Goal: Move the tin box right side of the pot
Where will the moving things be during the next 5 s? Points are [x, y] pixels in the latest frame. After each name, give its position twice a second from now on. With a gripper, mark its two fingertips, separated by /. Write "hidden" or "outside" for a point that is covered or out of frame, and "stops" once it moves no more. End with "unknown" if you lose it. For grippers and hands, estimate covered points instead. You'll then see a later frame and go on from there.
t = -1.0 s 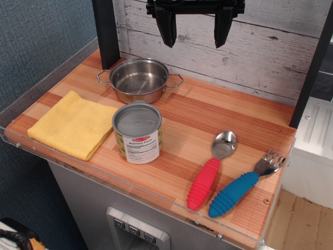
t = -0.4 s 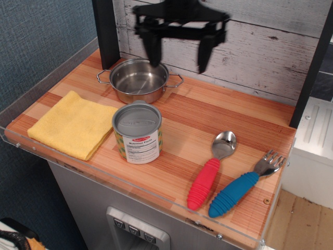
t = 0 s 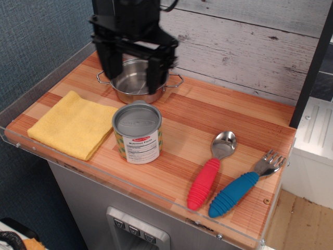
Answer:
tin can with grey lid: [138, 133] [138, 133] [138, 133] [138, 133] [143, 130] [157, 123] [172, 114] [188, 105] [208, 101] [220, 99] [225, 99]
black robot gripper: [113, 79]/[153, 93] [100, 97]/[127, 117] [87, 117]/[110, 140] [89, 126]/[108, 151] [103, 124]/[122, 149] [121, 117]/[142, 141] [139, 109]/[159, 132] [157, 99]/[178, 121] [176, 98]/[197, 120] [187, 95]/[209, 115] [184, 87]/[208, 108]

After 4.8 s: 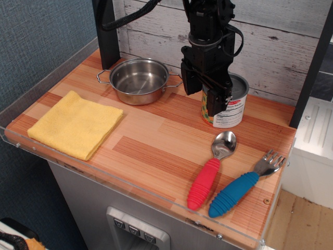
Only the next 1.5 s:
black robot gripper: [193, 94]/[215, 115] [170, 76]/[197, 98] [117, 62]/[151, 79] [78, 47]/[114, 60]

